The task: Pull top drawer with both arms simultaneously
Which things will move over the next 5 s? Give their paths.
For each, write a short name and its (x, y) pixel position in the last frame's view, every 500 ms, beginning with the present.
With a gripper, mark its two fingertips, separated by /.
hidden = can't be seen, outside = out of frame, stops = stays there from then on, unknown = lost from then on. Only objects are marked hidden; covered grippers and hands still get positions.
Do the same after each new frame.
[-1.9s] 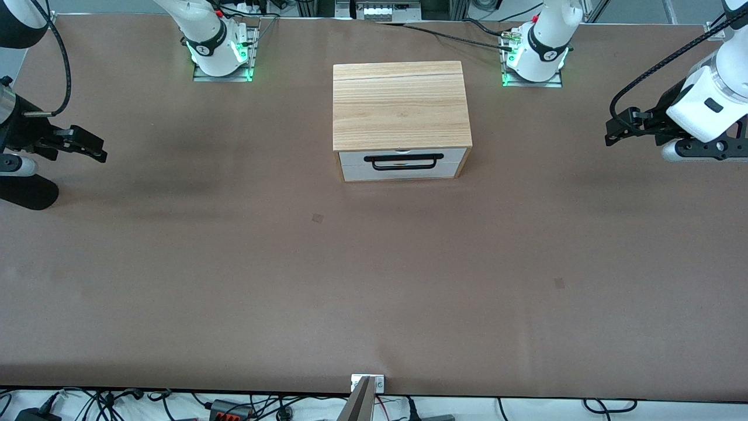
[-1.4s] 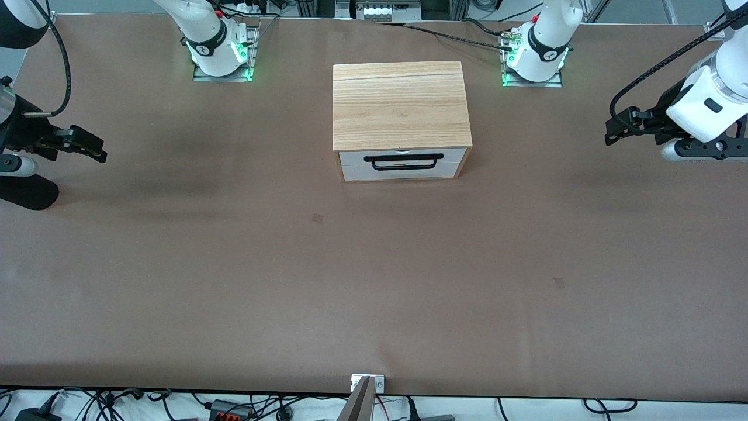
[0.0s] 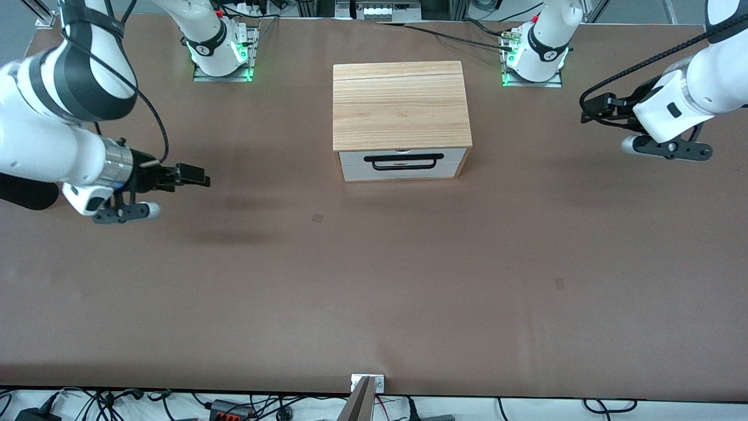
white-fronted wooden drawer with black handle: (402, 122) (402, 122) (402, 122) (402, 122) (402, 122) (402, 122) (402, 123) (402, 125) (402, 128) (403, 140) (404, 151)
robot's left gripper: (582, 118)/(624, 124) (522, 142)/(548, 151) (469, 170)/(477, 184) (443, 171)/(442, 189) (434, 168)/(433, 181) (427, 163)/(426, 170) (425, 162)/(425, 165) (426, 163)/(425, 165) (426, 169)/(426, 172) (428, 184)/(428, 186) (429, 196)/(429, 198)
robot's right gripper: (175, 188)/(207, 183) (240, 194)/(262, 190) (283, 197)/(292, 186) (335, 189)/(336, 179) (359, 170)/(361, 160) (374, 167)/(375, 157) (381, 166)/(382, 155) (385, 164)/(386, 161) (387, 170)/(387, 168) (388, 184)/(388, 183) (389, 196)/(390, 195)

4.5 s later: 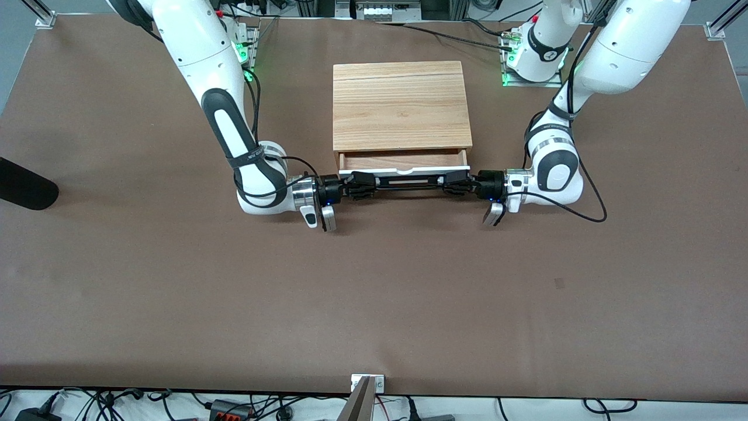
robot's left gripper: (428, 183)/(427, 185) (429, 195)/(429, 197) (443, 207)/(441, 215) (450, 203)/(450, 214) (475, 208)/(486, 220) (512, 194)/(536, 208) (567, 171)/(602, 186) (613, 150)/(658, 162) (636, 138)/(684, 142) (635, 138)/(682, 140) (632, 136)/(677, 138)
robot's right gripper: (388, 183)/(388, 182) (389, 195)/(390, 194) (392, 197)/(393, 195) (391, 204)/(394, 194) (356, 215)/(373, 205) (280, 207)/(310, 195) (171, 207)/(210, 200) (110, 210)/(154, 208) (44, 196)/(90, 197) (32, 183)/(79, 185) (49, 164)/(93, 167)

